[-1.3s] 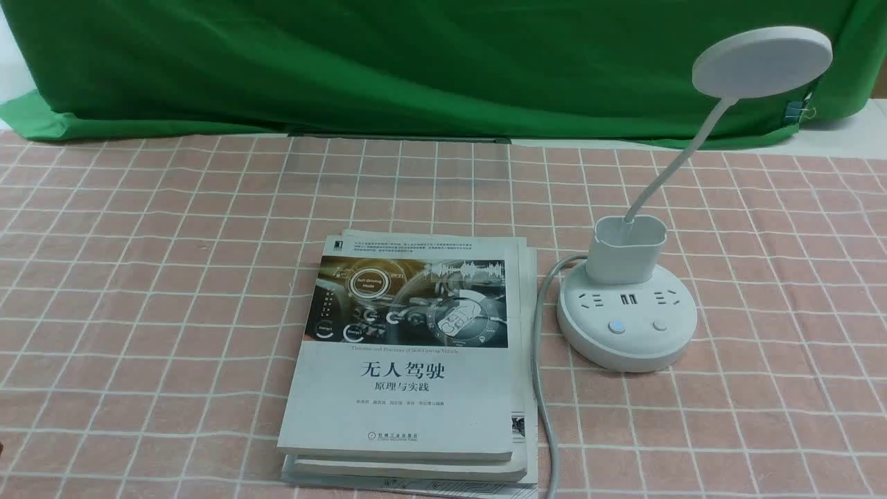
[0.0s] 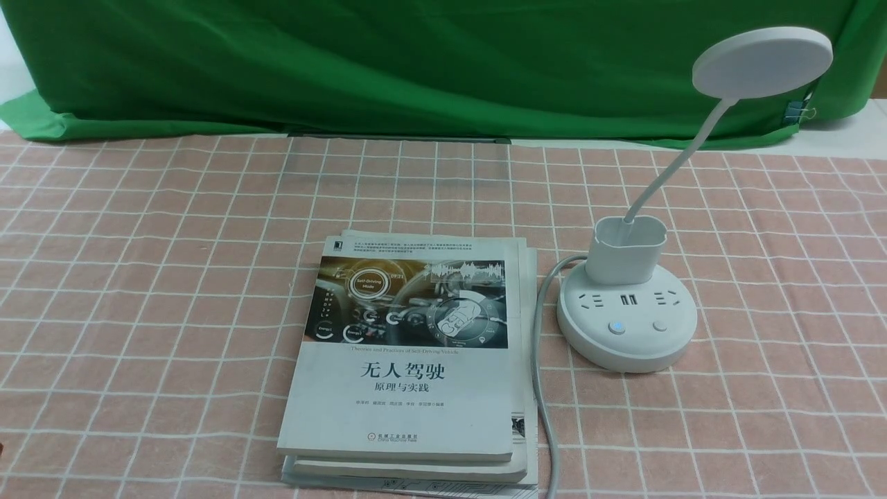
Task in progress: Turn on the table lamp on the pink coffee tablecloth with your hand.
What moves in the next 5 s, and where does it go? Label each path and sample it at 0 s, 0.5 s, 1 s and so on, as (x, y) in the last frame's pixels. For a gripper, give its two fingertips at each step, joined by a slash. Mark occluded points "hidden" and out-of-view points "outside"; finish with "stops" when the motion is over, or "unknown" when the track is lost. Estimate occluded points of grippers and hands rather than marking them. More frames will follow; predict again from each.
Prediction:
robot's right gripper: outside outside outside outside (862, 360)/(869, 360) (730, 334)/(734, 334) (660, 312)/(664, 312) (655, 318)/(658, 318) (654, 315)/(657, 315) (656, 323)/(659, 322) (655, 327)/(659, 327)

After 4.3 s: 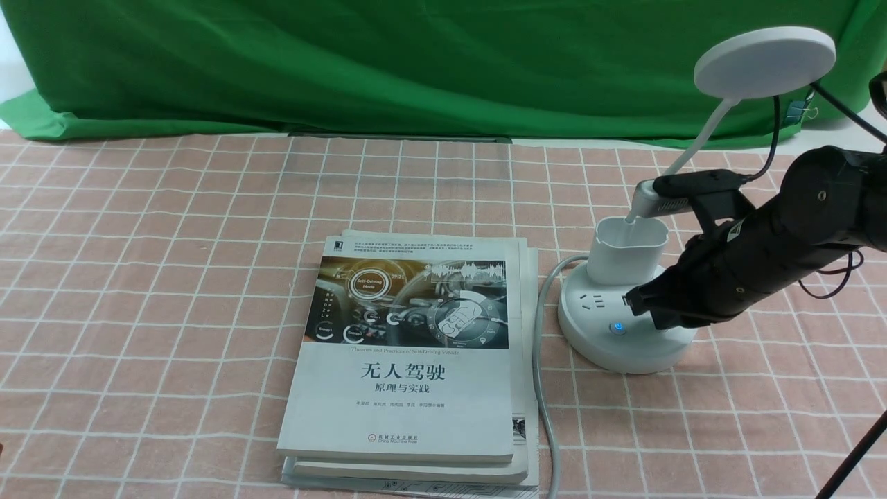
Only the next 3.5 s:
robot's right gripper: (656, 319)/(660, 319) (656, 324)/(659, 323) (654, 329)/(657, 328) (672, 309)/(676, 308) (775, 322)/(781, 320) (852, 289)/(856, 288) outside outside

